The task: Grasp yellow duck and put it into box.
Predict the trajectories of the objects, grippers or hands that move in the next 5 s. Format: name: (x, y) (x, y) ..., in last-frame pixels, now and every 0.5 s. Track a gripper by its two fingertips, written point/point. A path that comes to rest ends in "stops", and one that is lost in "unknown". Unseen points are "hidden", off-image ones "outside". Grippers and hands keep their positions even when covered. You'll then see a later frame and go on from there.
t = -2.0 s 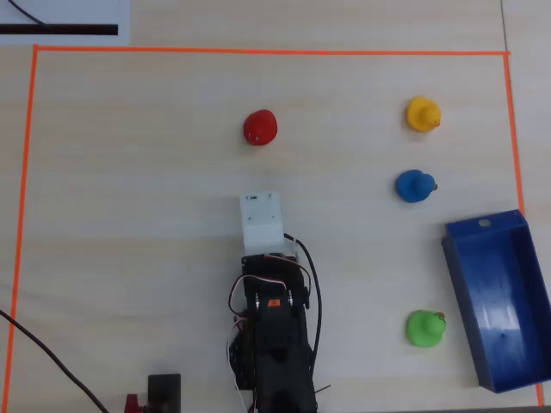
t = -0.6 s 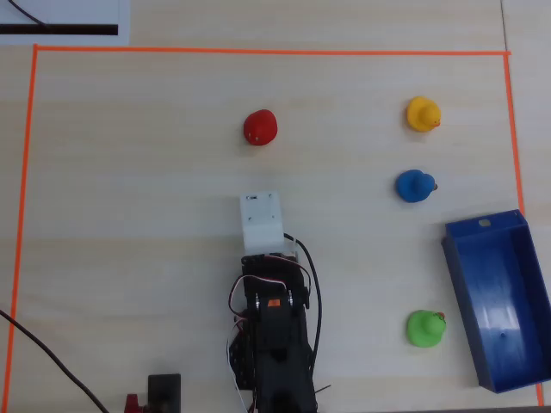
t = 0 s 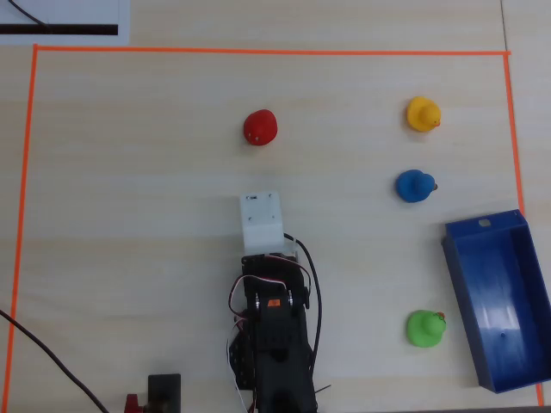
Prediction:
yellow rubber duck: (424, 114) (424, 114) (424, 114) (424, 114) (424, 114) hidden (424, 114) (424, 114) (426, 118) (432, 118) (461, 140)
gripper: (268, 257)/(268, 257) (268, 257)/(265, 257) (273, 225)/(273, 225) (328, 130)/(328, 130) (420, 101)/(409, 86) (434, 95)/(418, 72) (447, 118)/(428, 91) (446, 117)/(428, 90) (447, 114)/(435, 98) (452, 115)/(451, 113) (479, 109)/(478, 107)

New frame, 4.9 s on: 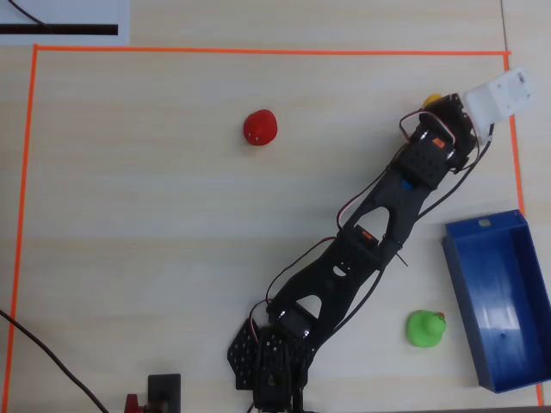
yellow rubber duck: (438, 110) (523, 222) (523, 245) (524, 268) (525, 291) (505, 294) stops
gripper: (459, 109)/(458, 107) (547, 227)/(547, 225) (520, 318)/(521, 316) (544, 315)/(544, 313) (539, 307)/(540, 304) (537, 301)/(544, 275) (519, 190)/(519, 190) (280, 192)/(280, 192) (267, 245)/(267, 245) (268, 256)/(268, 256) (269, 256)/(268, 256)

